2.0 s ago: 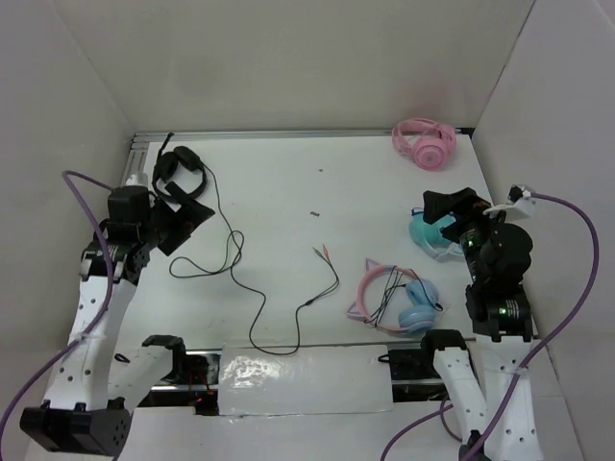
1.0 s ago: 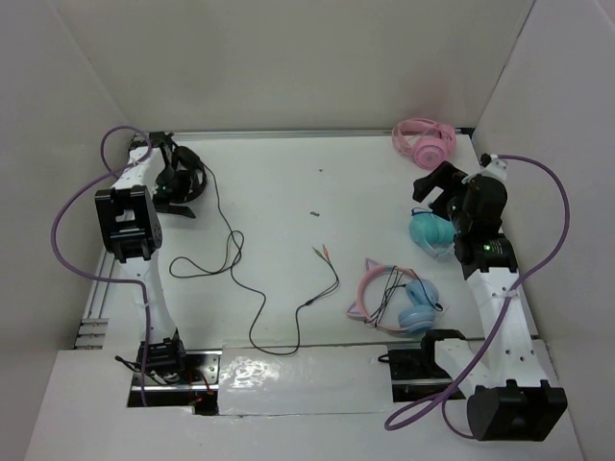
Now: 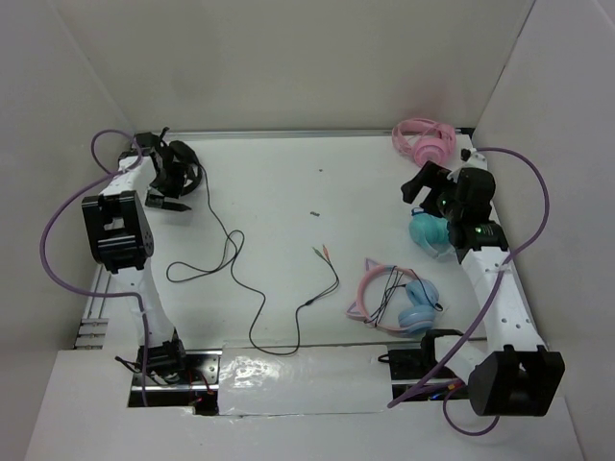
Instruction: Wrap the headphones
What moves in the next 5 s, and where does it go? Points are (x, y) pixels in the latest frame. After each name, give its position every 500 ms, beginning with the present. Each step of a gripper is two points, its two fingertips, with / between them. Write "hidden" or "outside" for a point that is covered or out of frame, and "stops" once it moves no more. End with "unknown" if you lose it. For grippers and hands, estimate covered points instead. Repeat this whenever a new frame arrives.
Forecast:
black wired headphones: (176, 168) (176, 169) (178, 168) (196, 160) (275, 104) (277, 119) (262, 123) (270, 136) (285, 185) (301, 236) (315, 269)
robot's left gripper: (188, 208)/(194, 182) (187, 206)/(190, 180) (183, 205)/(184, 188) (184, 196)/(184, 195) (244, 125)/(244, 125) (244, 136)/(245, 136) (233, 139)/(233, 139) (238, 153)/(238, 153) (245, 190)/(245, 190) (262, 230)/(263, 230) (293, 246)/(293, 246)
robot's right gripper: (404, 186)/(432, 198) (402, 186)/(431, 198) (403, 185)/(431, 197) (398, 185)/(426, 194) (328, 234)/(353, 221) (303, 253)/(327, 230) (290, 220)/(300, 213) (322, 258)/(322, 258) (332, 254)/(332, 254) (357, 206)/(357, 206) (343, 171)/(343, 171)

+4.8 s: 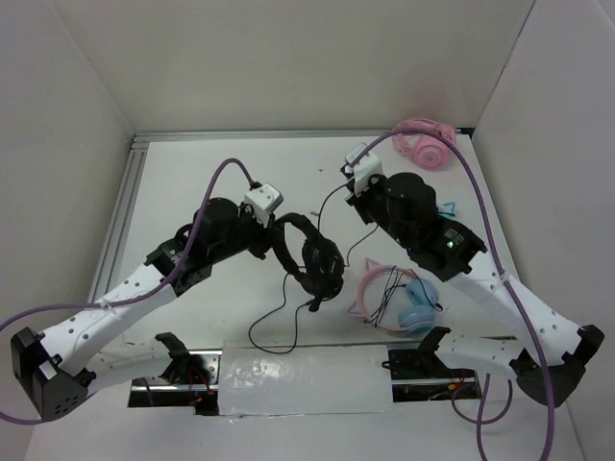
black wired headphones: (311, 259) (321, 283) (317, 271) (314, 233) (307, 179) (267, 131) (253, 167) (273, 218) (294, 250) (301, 266) (303, 265)
robot's left gripper: (283, 232)/(283, 232) (293, 252)/(293, 253) (292, 236)/(292, 236) (284, 192)/(285, 192) (265, 148)/(266, 149) (221, 120)/(222, 120) (215, 194)/(215, 194) (239, 232)/(239, 232) (255, 256)/(256, 256) (269, 263)/(269, 263) (273, 248)/(273, 249)
robot's right gripper: (353, 186)/(353, 186) (334, 169)/(334, 169) (309, 214)/(312, 211) (286, 230)/(289, 223) (291, 262)/(293, 258) (309, 273)/(309, 273) (311, 238)/(311, 238) (307, 212)/(307, 212) (306, 195)/(306, 195) (299, 197)/(299, 197) (285, 217)/(286, 216)

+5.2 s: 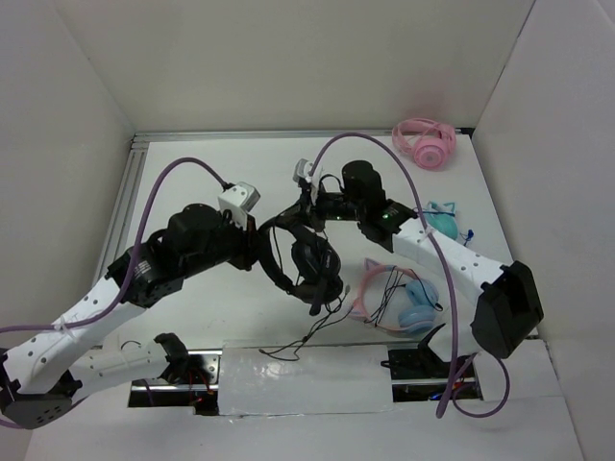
black wired headphones: (303, 261) (288, 232) (278, 207) (273, 202) (281, 223) (284, 217) (284, 192) (282, 151) (275, 111) (255, 153) (277, 213)
robot's left gripper: (269, 244)/(269, 244) (245, 231)/(245, 231) (231, 210)/(231, 210) (226, 208)/(226, 208) (244, 213)/(244, 213) (250, 200)/(250, 200) (250, 167)/(250, 167) (244, 128)/(245, 128) (228, 116)/(228, 116) (217, 186)/(217, 186) (241, 220)/(241, 220)
robot's right gripper: (284, 215)/(284, 215) (315, 179)/(315, 179) (332, 185)/(332, 185) (324, 172)/(324, 172) (308, 172)/(308, 172) (292, 199)/(294, 195) (277, 216)/(278, 208) (265, 244)/(266, 238) (287, 300)/(287, 300) (319, 254)/(319, 254) (323, 211)/(323, 211)

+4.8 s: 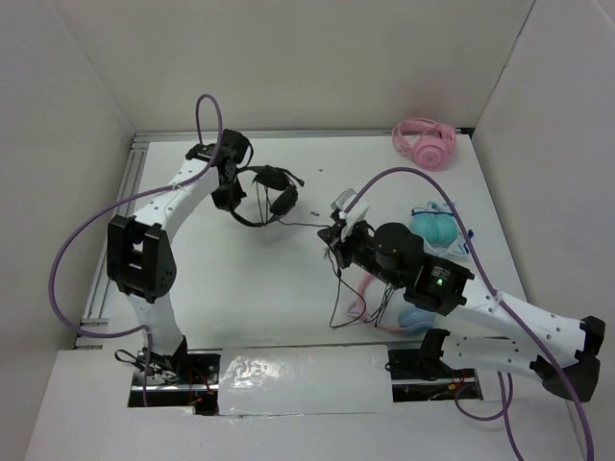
black wired headphones: (266, 194) (298, 249) (317, 290) (287, 242) (255, 191) (226, 149) (216, 127) (246, 177) (273, 219) (293, 243) (303, 237)
robot's left gripper: (229, 208)/(229, 208) (274, 240)/(275, 240) (290, 265)/(290, 265) (268, 247)/(268, 247) (227, 204)/(227, 204) (199, 171)/(200, 170) (194, 153)/(194, 152) (214, 194)/(214, 194) (254, 232)/(254, 232) (267, 247)/(267, 247) (264, 232)/(265, 232)
robot's right gripper: (319, 231)/(319, 231) (331, 174)/(331, 174) (329, 177)/(329, 177) (350, 176)/(350, 176) (341, 245)/(341, 245) (331, 263)/(331, 263) (288, 288)/(288, 288) (260, 267)/(260, 267) (307, 170)/(307, 170) (322, 161)/(322, 161) (317, 183)/(317, 182)

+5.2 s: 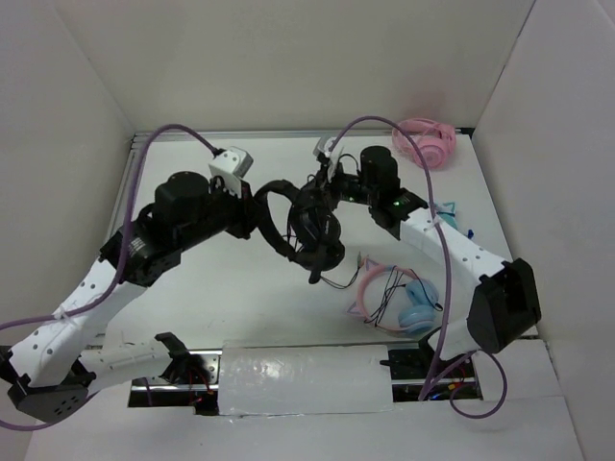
black wired headphones: (305, 227) (302, 197) (300, 183) (302, 161) (254, 99) (247, 141) (259, 197) (295, 254) (307, 248) (307, 200) (301, 163)
robot's left gripper: (268, 210)/(268, 210) (262, 164)/(262, 164) (266, 145)/(266, 145) (267, 135)/(267, 135) (218, 111)/(219, 111) (194, 148)/(194, 148) (219, 211)/(219, 211) (264, 254)/(264, 254) (266, 244)/(266, 244) (264, 185)/(264, 185) (268, 134)/(268, 134)
robot's right gripper: (298, 192)/(299, 191) (262, 217)/(262, 213) (237, 245)/(237, 241) (284, 269)/(284, 269) (299, 293)/(299, 293) (301, 299)/(301, 299) (309, 237)/(309, 237) (347, 182)/(347, 182) (346, 190)/(346, 190) (292, 209)/(293, 208) (247, 229)/(249, 224)

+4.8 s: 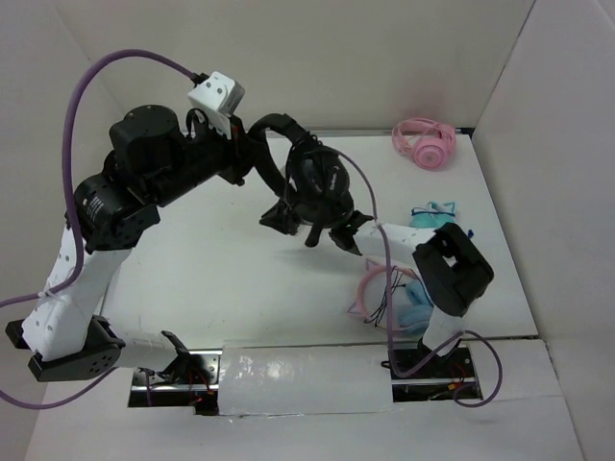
black wired headphones: (305, 176) (297, 145) (285, 136) (263, 181) (248, 173) (255, 182) (285, 224) (298, 241) (299, 227) (308, 213) (305, 191)
robot's left gripper: (265, 144)/(266, 145) (260, 125)/(260, 126) (227, 123)/(228, 123) (219, 205)/(219, 205) (220, 210)/(221, 210) (221, 182)/(221, 182) (246, 230)/(246, 230) (266, 236)/(266, 236) (266, 210)/(266, 210) (277, 203)/(278, 203) (270, 183)/(270, 183)
robot's right gripper: (260, 221)/(261, 218) (249, 236)/(249, 235) (267, 284)/(267, 284) (309, 265)/(309, 265) (333, 243)/(333, 243) (311, 247)/(311, 247) (317, 210)/(317, 210) (331, 195)/(331, 195) (295, 245)/(296, 242) (289, 234)/(290, 228) (287, 243)/(288, 242)

